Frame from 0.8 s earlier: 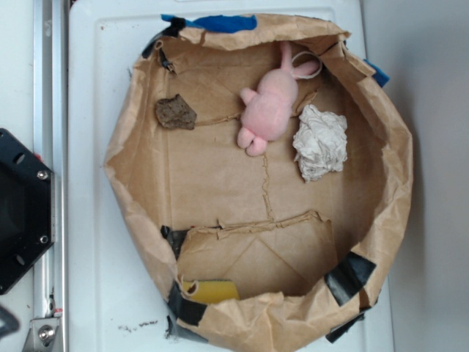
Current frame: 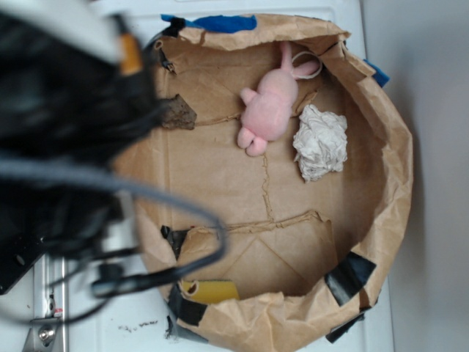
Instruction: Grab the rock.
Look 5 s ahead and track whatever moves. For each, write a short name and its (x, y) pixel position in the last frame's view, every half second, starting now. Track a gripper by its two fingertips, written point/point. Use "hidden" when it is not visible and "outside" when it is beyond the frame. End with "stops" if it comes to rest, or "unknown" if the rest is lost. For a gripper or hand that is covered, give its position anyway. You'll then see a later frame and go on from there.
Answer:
robot's right gripper: (111, 115)/(121, 234) (252, 126)/(219, 207) (252, 124)/(220, 204) (255, 111)/(229, 178) (230, 131)/(200, 192) (225, 143)/(193, 205) (202, 138)/(172, 198) (196, 112)/(168, 171) (197, 100)/(173, 160) (204, 102)/(187, 163) (206, 103)/(192, 162)

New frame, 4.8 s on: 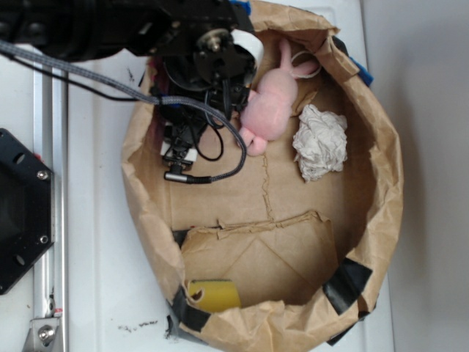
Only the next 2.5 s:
robot's right gripper: (205, 100)/(191, 160) (205, 108)/(188, 165) (202, 107)/(185, 164) (199, 110)/(185, 156) (193, 115)/(181, 156) (214, 119)/(201, 166)

